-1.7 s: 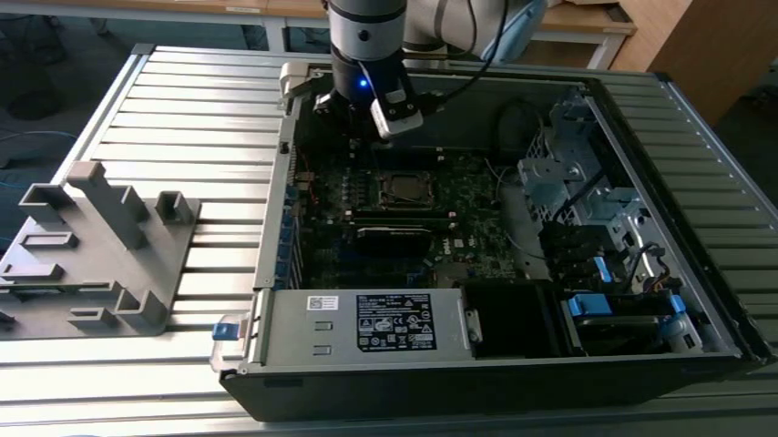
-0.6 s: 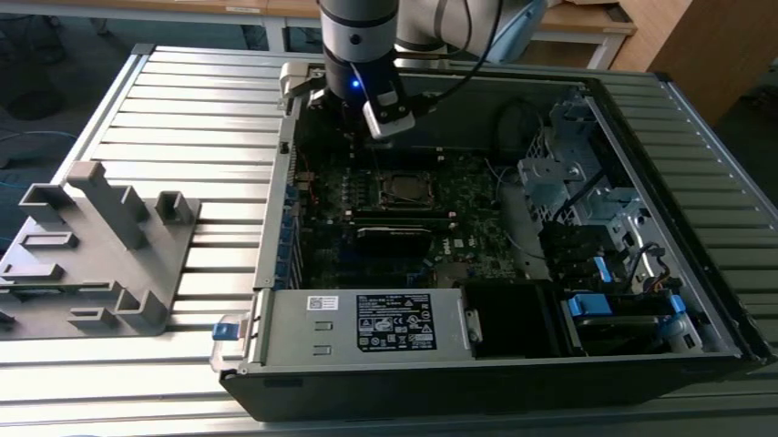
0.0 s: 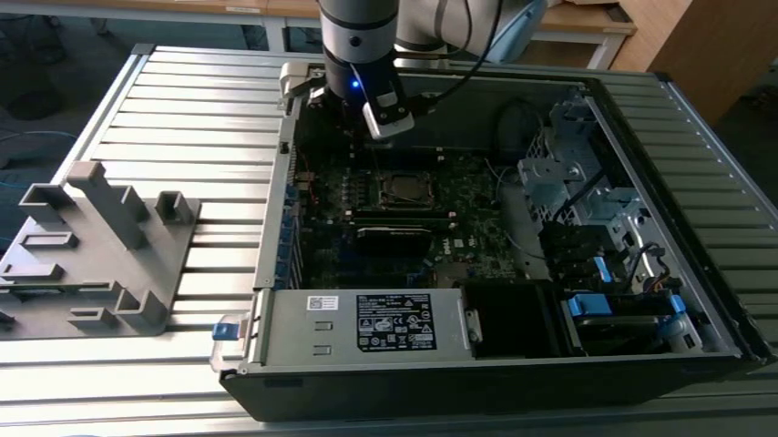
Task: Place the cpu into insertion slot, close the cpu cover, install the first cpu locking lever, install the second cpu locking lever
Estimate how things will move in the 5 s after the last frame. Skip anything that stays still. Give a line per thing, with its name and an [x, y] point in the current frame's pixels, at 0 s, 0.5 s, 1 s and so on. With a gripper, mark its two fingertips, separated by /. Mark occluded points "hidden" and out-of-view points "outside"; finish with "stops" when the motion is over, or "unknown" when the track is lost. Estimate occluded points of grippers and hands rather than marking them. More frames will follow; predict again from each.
metal CPU locking lever: [374, 155] [374, 155] [374, 155] [374, 155] [378, 155] [385, 156] [398, 159] stops
gripper: [359, 146]/[359, 146] [359, 144]/[359, 144] [360, 142]/[359, 142] [363, 142]/[363, 142] [369, 142]/[369, 142] [375, 143]/[375, 142] [381, 143]/[381, 143] [382, 143]/[381, 143] [382, 145]/[382, 145] [384, 147]/[384, 147] [388, 148]/[388, 148]

